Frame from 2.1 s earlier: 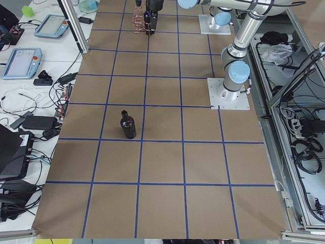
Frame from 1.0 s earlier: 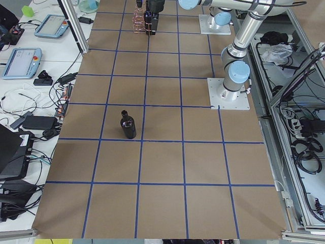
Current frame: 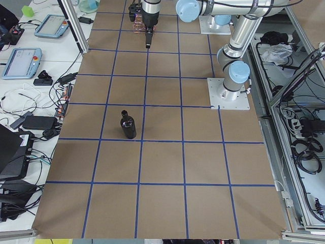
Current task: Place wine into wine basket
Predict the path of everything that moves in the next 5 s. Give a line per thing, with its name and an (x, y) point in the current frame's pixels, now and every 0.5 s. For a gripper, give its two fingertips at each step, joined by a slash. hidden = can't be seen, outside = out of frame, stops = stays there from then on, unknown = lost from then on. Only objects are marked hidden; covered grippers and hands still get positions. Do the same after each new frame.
dark wine bottle: (128, 126) (128, 126) (128, 126) (128, 126) (128, 126) (128, 126) (128, 125) (127, 121) (127, 116) (130, 95) (134, 74)
robot's left gripper: (148, 48)/(149, 37) (140, 71)/(142, 58) (133, 94)/(136, 81) (123, 112)/(128, 98) (120, 120)/(125, 106) (121, 122)/(125, 109) (122, 122)/(125, 112) (123, 120)/(125, 115) (122, 109)/(124, 105) (123, 87)/(124, 83) (130, 65)/(130, 61)

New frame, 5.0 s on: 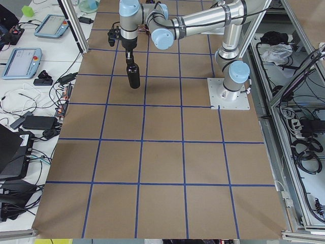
dark wine bottle: (133, 74) (145, 68) (157, 62) (164, 60) (168, 61) (170, 62) (170, 62) (171, 62) stops
robot's left gripper: (129, 66)/(129, 62) (144, 51)/(144, 47) (156, 46)/(156, 43) (162, 53)/(162, 50) (164, 53)/(164, 50) (167, 53)/(167, 50) (166, 53)/(167, 50) (166, 53)/(167, 50) (164, 53)/(165, 44) (158, 49)/(159, 39) (149, 53)/(147, 43)

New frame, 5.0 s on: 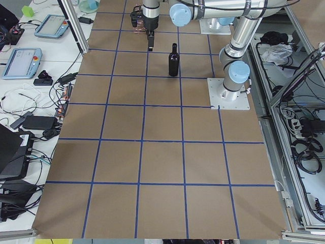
robot's left gripper: (149, 53)/(148, 42) (148, 61)/(144, 50) (151, 63)/(147, 52) (153, 67)/(149, 56) (154, 69)/(149, 59) (155, 72)/(150, 61) stops
robot's right gripper: outside (166, 10)/(168, 3) (171, 27)/(175, 19) (173, 39)/(177, 32) (171, 46)/(175, 38) (170, 50)/(174, 42) (170, 51)/(174, 44) (171, 51)/(174, 44) (172, 52)/(175, 46) (174, 53)/(176, 48) (174, 53)/(176, 48)

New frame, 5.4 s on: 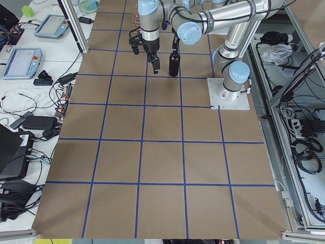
dark wine bottle: (174, 63) (174, 63) (173, 53) (171, 41) hidden hidden hidden hidden hidden hidden hidden
robot's left gripper: (156, 73)/(151, 63) (156, 74)/(151, 63) (156, 74)/(151, 63) (156, 74)/(151, 63) (156, 73)/(151, 63) (153, 70)/(148, 59) (148, 52)/(147, 42) (149, 47)/(148, 36) (149, 46)/(147, 36) stops
robot's right gripper: (174, 53)/(175, 49) (174, 52)/(175, 49) (174, 48)/(175, 45) (172, 26)/(174, 23) outside outside outside outside outside outside outside

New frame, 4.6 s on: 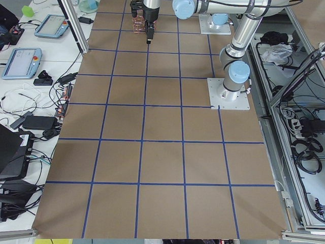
robot's right gripper: outside outside outside outside outside outside outside (149, 0)/outside outside outside outside

